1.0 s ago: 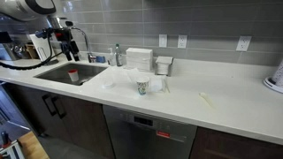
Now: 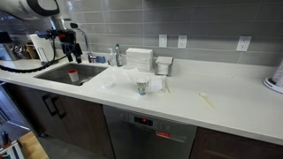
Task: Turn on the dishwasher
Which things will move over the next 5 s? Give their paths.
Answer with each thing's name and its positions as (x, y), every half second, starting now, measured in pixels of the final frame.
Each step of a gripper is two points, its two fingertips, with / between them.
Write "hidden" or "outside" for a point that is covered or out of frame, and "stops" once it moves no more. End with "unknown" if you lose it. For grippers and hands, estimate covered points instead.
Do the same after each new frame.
gripper: (80, 63)/(72, 61) (82, 80)/(71, 74) (88, 102)/(75, 91) (95, 122)/(82, 109) (96, 121)/(83, 109) (97, 124)/(85, 111) (107, 134)/(97, 120) (120, 135)/(111, 122) (122, 128)/(119, 124) (124, 126)/(124, 126) (127, 124)/(127, 124)

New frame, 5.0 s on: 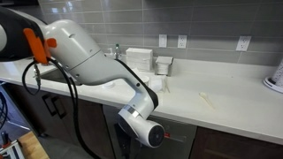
gripper: (127, 124)/(127, 124) (129, 123)/(129, 122) (129, 123)/(129, 123) (130, 122)/(130, 122) (130, 122)/(130, 122) (130, 122)/(130, 122) (130, 121)/(130, 121) (129, 122)/(129, 122) (122, 133)/(122, 133) (121, 128)/(121, 128) (115, 120)/(109, 112)

